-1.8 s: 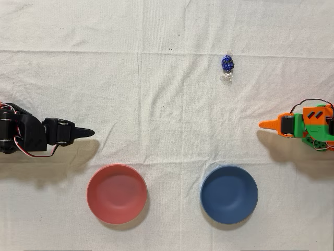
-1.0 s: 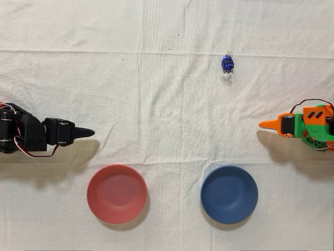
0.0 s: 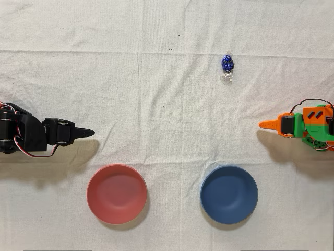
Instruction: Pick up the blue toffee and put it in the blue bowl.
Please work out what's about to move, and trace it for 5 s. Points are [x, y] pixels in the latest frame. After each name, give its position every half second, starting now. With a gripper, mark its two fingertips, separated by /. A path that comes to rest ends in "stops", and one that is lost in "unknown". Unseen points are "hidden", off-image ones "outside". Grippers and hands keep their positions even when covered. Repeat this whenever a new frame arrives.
gripper: [254, 125]/[254, 125] [254, 125]/[254, 125] [255, 126]/[255, 126] [253, 110]/[253, 110] [253, 76]/[253, 76] [244, 55]/[244, 55] [236, 43]/[239, 46] [232, 51]/[244, 55] [229, 56]/[246, 60] [224, 61]/[240, 64] [221, 67]/[236, 69]

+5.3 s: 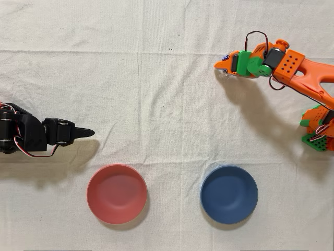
blue wrapped toffee: [228, 65] [228, 65] [228, 65] [228, 64] [233, 77] [237, 97] [235, 142] [232, 173] [228, 182] [225, 191] [223, 197]
gripper: [222, 68]/[237, 70] [222, 66]/[237, 68] [218, 64]/[228, 66] [219, 65]/[225, 66] [225, 72]/[232, 72] [228, 96]/[234, 95] [224, 144]/[229, 139] [227, 194]/[231, 186] [226, 202]/[229, 195] [222, 198]/[226, 191] [224, 201]/[232, 186]

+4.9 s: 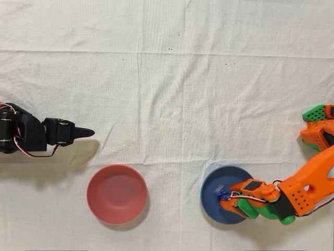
gripper: [224, 201]/[230, 190] [228, 200]/[236, 180] [232, 183]/[233, 181] [254, 143]/[254, 143] [263, 129]/[264, 129] [257, 125]/[257, 125] [250, 122]/[250, 122] [254, 124]/[254, 124] stops

